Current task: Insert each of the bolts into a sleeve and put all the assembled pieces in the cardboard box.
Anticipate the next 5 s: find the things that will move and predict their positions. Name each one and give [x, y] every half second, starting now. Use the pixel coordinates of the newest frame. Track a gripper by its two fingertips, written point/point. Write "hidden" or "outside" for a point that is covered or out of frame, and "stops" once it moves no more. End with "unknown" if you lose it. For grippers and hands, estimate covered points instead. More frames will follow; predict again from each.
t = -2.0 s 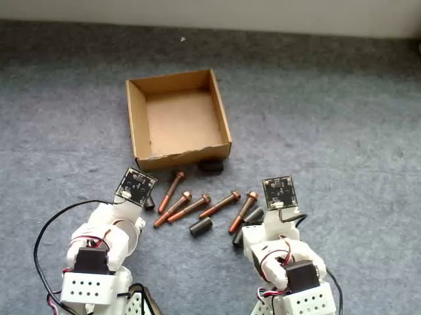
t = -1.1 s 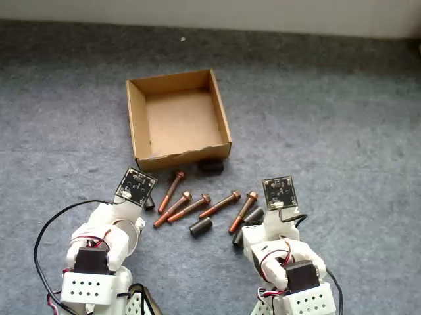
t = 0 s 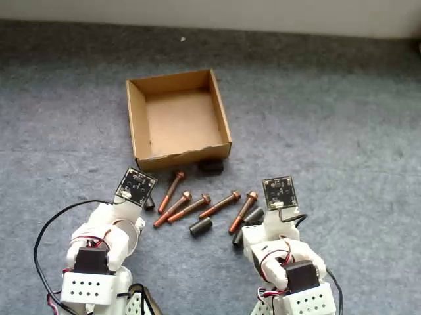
left gripper: [132, 209]/[137, 211] [132, 209]/[137, 211] [128, 201]/[133, 203] stops
right gripper: [252, 222]/[258, 220] [252, 222]/[258, 220] [264, 211]/[271, 210] [257, 201]/[273, 203] [246, 201]/[267, 208] [244, 207]/[265, 215] [245, 213]/[264, 221] [251, 214]/[269, 216] [253, 210]/[271, 209] [251, 200]/[270, 199] [251, 208]/[267, 208]

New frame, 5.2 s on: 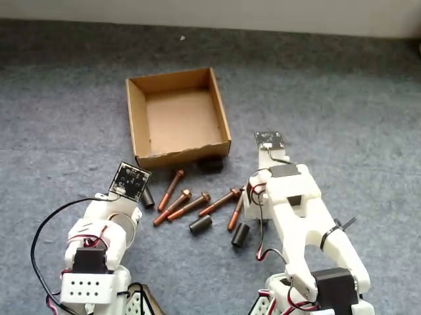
black sleeve: hidden hidden hidden hidden hidden [285, 184] [284, 184] [250, 181] [212, 182] [185, 188] [185, 188]
copper bolt: [173, 208] [173, 208] [173, 208] [173, 208] [173, 208] [173, 208] hidden [145, 154] [150, 149] [157, 141] [177, 152]
left gripper: [126, 200]/[132, 202] [126, 200]/[131, 202] [125, 200]/[130, 202] [132, 199]/[140, 203] [150, 195]/[164, 204] [168, 193]/[185, 205] [174, 183]/[184, 191] [154, 155]/[167, 160] [144, 138]/[160, 141] [149, 133]/[164, 133] [170, 141]/[186, 144]
right gripper: [251, 211]/[266, 211] [255, 207]/[269, 207] [258, 202]/[273, 202] [263, 196]/[278, 197] [271, 187]/[285, 191] [277, 179]/[291, 187] [276, 179]/[290, 187] [241, 179]/[257, 181] [203, 183]/[218, 178] [176, 190]/[191, 179] [176, 191]/[191, 178]

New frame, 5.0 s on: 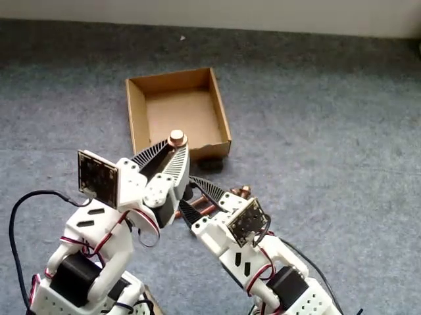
black sleeve: [185, 188] [184, 190] [191, 184] [206, 172] [213, 143] [199, 110] [199, 103] hidden hidden [213, 132] [213, 132]
copper bolt: [177, 152] [181, 161] [190, 172] [206, 171] [213, 141] [199, 109] [199, 103] hidden hidden [213, 130] [213, 130]
left gripper: [170, 141]/[186, 144] [172, 150]/[189, 153] [170, 162]/[201, 176] [136, 173]/[178, 184] [84, 185]/[126, 181] [78, 195]/[119, 190] stops
right gripper: [176, 191]/[191, 178] [176, 193]/[191, 180] [182, 185]/[199, 173] [196, 170]/[214, 163] [202, 139]/[221, 137] [190, 111]/[206, 107] [196, 112]/[214, 108] [202, 148]/[224, 144] [196, 197]/[218, 195] [192, 211]/[214, 210] [189, 222]/[210, 222]

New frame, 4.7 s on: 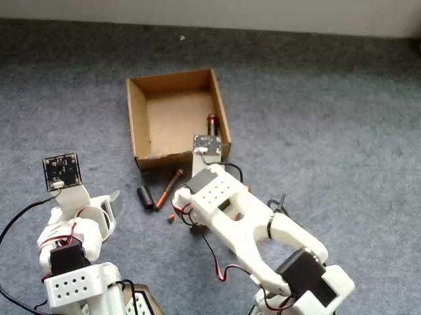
black sleeve: [201, 226] hidden hidden hidden hidden hidden hidden [257, 172] [271, 164] [282, 159] [282, 159]
left gripper: [78, 195]/[119, 190] [78, 195]/[119, 190] [78, 195]/[119, 190] [78, 195]/[119, 190] [78, 195]/[119, 190] [78, 195]/[119, 190] [79, 195]/[120, 192] [92, 179]/[131, 181] [125, 171]/[160, 180] [155, 167]/[184, 179] [169, 177]/[183, 184]
right gripper: [190, 217]/[212, 217] [188, 226]/[209, 226] [190, 229]/[209, 222] [195, 233]/[207, 219] [192, 229]/[206, 216] [195, 230]/[205, 218] [192, 211]/[203, 203] [239, 178]/[254, 179] [263, 163]/[278, 168] [274, 156]/[288, 163] [274, 156]/[288, 163]

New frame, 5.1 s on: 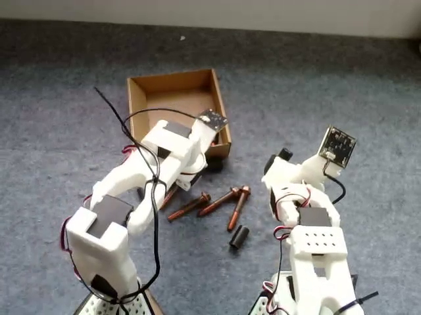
black sleeve: [282, 159] [264, 166] [220, 180] [189, 189] [185, 193] [189, 192] [195, 188] [209, 177] [209, 155] [190, 116] hidden
copper bolt: [172, 190] [161, 179] [144, 148] [158, 152] [173, 158] [182, 166] [193, 179] [209, 176] [209, 153] [190, 115] [190, 115]
left gripper: [172, 179]/[182, 186] [162, 164]/[173, 169] [139, 138]/[155, 138] [151, 144]/[168, 143] [166, 149]/[183, 149] [170, 156]/[190, 158] [164, 160]/[197, 173] [111, 168]/[151, 170] [81, 186]/[122, 181] [78, 191]/[120, 186] [78, 191]/[120, 186]
right gripper: [274, 156]/[288, 163] [255, 165]/[271, 169] [211, 183]/[227, 180] [181, 194]/[195, 183] [176, 200]/[189, 186] [181, 198]/[194, 184] [187, 195]/[202, 180] [200, 179]/[217, 171] [198, 155]/[217, 149] [180, 118]/[197, 113] [182, 97]/[206, 98]

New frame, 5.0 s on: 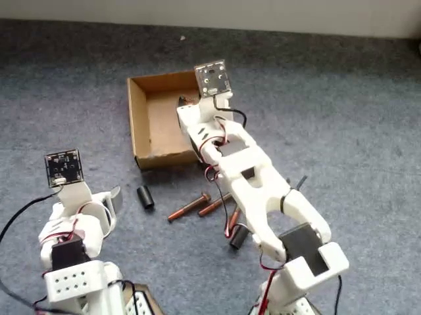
black sleeve: [211, 166] [211, 166] [211, 166] hidden hidden hidden hidden hidden hidden hidden [310, 149]
left gripper: [78, 191]/[120, 186] [78, 191]/[120, 186] [78, 191]/[120, 186] [78, 191]/[120, 186] [78, 191]/[120, 187] [78, 191]/[120, 187] [78, 191]/[120, 187] [79, 191]/[120, 188] [101, 192]/[137, 193] [137, 192]/[165, 199] [173, 192]/[193, 206]
right gripper: [182, 97]/[206, 98] [198, 118]/[224, 112] [212, 177]/[233, 166] [203, 182]/[218, 165] [204, 179]/[217, 162] [205, 175]/[216, 159] [209, 173]/[216, 159] [222, 157]/[234, 150] [242, 148]/[256, 148] [267, 145]/[281, 150] [291, 142]/[306, 153]

